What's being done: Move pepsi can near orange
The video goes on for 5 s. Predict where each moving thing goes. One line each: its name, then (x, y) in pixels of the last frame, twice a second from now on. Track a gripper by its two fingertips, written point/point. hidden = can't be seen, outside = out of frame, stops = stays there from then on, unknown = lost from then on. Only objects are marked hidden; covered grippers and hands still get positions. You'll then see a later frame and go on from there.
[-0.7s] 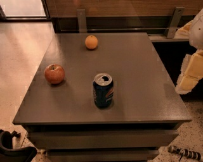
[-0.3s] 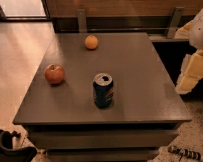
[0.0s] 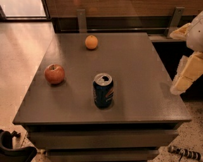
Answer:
blue pepsi can: (103, 90) (103, 90) (103, 90) (103, 90) (103, 90) (103, 91) (103, 91) (102, 92) (102, 93) (109, 77) (120, 53)
robot gripper: (173, 92)/(171, 35) (156, 96)/(153, 43) (139, 100)/(136, 52) (125, 109)/(121, 62) (117, 111)/(112, 66) (108, 109)/(105, 71) (99, 100)/(102, 77) (98, 100)/(101, 78) (98, 101)/(100, 78) (105, 82)/(109, 63) (116, 54)/(120, 42)

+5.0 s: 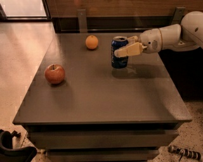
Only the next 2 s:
blue pepsi can: (120, 53) (125, 37) (127, 32) (125, 35) (119, 41)
robot gripper: (116, 54)/(120, 42) (120, 38)/(125, 28) (122, 34)/(127, 24) (120, 37)/(126, 27) (114, 42)/(120, 33)

